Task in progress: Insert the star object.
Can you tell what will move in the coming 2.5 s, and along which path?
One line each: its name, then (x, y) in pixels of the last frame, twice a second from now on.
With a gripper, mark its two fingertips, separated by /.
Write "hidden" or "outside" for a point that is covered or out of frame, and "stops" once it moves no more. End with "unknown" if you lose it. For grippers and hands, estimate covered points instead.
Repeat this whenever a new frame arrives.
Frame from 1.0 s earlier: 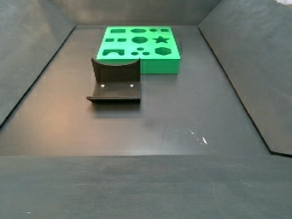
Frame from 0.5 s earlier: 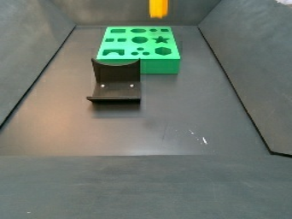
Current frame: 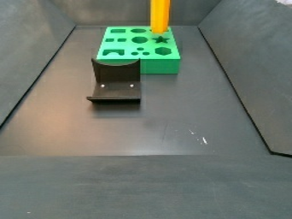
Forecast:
yellow star peg: (160, 12) (162, 17) (162, 18) (163, 20) (164, 22) (162, 22)
robot gripper: outside outside outside (155, 3)/(174, 2) (157, 9)/(175, 7) (155, 15)/(173, 13)

